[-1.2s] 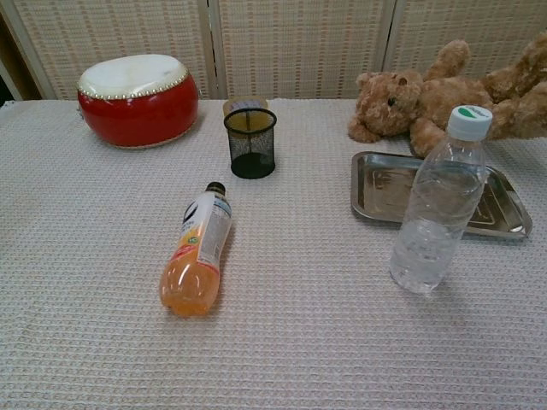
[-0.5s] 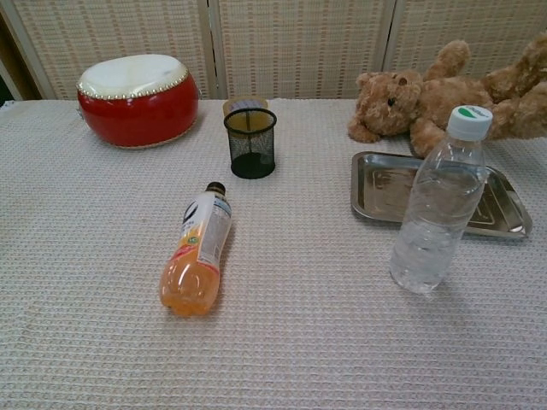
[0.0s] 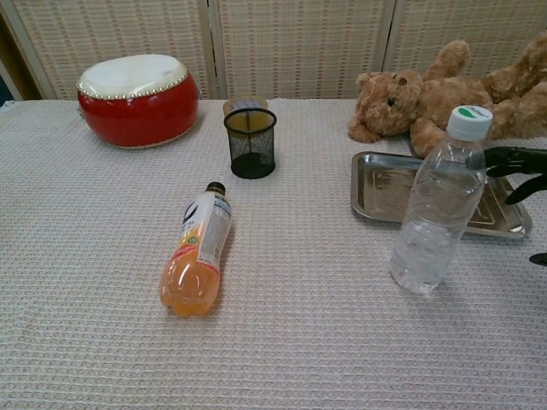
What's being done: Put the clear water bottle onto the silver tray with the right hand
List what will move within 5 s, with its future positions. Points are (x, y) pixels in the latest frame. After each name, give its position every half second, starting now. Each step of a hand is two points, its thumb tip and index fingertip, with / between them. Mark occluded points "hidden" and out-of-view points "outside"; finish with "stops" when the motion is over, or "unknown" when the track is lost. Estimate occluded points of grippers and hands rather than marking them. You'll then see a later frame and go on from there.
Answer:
clear water bottle: (439, 208) (447, 205) (450, 171) (457, 139) (439, 146) (454, 125) (460, 133) (457, 131) (442, 92) (438, 113) (459, 120)
right robot hand: (530, 259)/(466, 163) (462, 229)/(437, 194) (462, 201)/(439, 165) (469, 164)/(450, 105) (449, 175)/(424, 141) (465, 153)/(448, 115) (470, 158)/(458, 108) (466, 159)/(449, 121) (451, 128)/(431, 90) (446, 146)/(428, 108) (471, 146)/(455, 114)

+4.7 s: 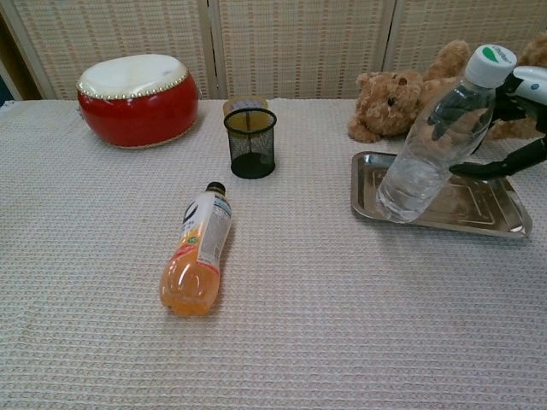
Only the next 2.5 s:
clear water bottle: (441, 142) (472, 105) (485, 121) (466, 135) stops
right robot hand: (450, 169)/(432, 138) (485, 131)/(470, 99) (496, 144)/(485, 120) (491, 156)/(478, 112) (512, 171)/(490, 101) outside

